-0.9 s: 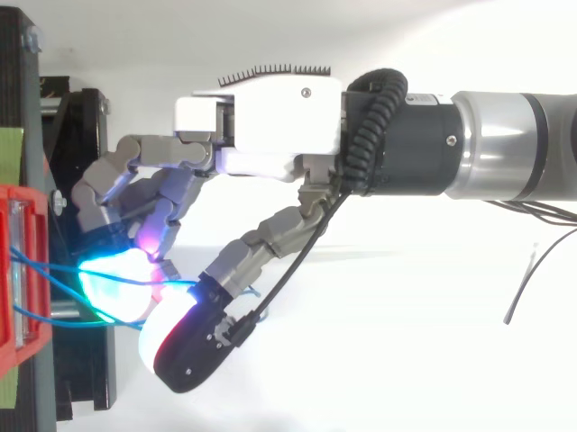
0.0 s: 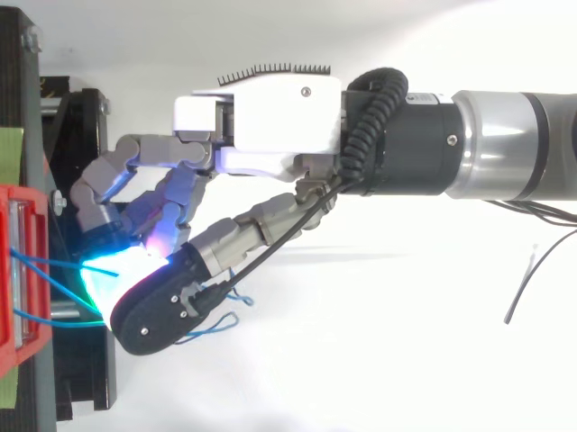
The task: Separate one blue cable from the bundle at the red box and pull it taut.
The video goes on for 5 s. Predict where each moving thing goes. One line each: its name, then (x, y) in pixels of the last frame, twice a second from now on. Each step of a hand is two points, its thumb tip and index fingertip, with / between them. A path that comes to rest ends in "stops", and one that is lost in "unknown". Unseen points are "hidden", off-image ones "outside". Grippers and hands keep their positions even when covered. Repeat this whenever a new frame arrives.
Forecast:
blue cable: (132, 276) (130, 280) (126, 280) (131, 288) (137, 297) (157, 284) (160, 269) (161, 271) (167, 288) (169, 296) (168, 294)
blue cable: (135, 324) (134, 325) (135, 330) (133, 335) (131, 340) (134, 312) (124, 284) (121, 280) (120, 281) stops
blue cable: (128, 321) (128, 323) (127, 326) (131, 334) (135, 342) (151, 337) (153, 330) (152, 320) (154, 323) stops
robot hand: (124, 330)/(117, 309) (124, 331)/(114, 311) (108, 307)/(113, 315) (121, 327)/(121, 323) (134, 347)/(129, 331) (194, 329)/(181, 313) (197, 308)/(178, 295) (205, 307)/(182, 296) (221, 322)/(196, 308) (224, 326)/(198, 315) (221, 318)/(195, 318)

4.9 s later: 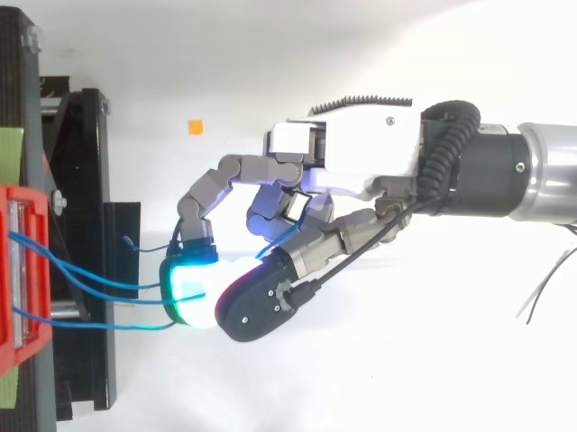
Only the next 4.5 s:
blue cable: (168, 296) (168, 287) (164, 281) (164, 278) (164, 280) (164, 289) (164, 293) stops
blue cable: (119, 284) (119, 281) (115, 281) (115, 275) (115, 272) (115, 275) stops
robot hand: (221, 320)/(195, 318) (222, 311)/(196, 317) (209, 278)/(188, 300) (208, 285)/(187, 293) (208, 290)/(187, 296) (209, 301)/(189, 309) (209, 308)/(191, 315) stops

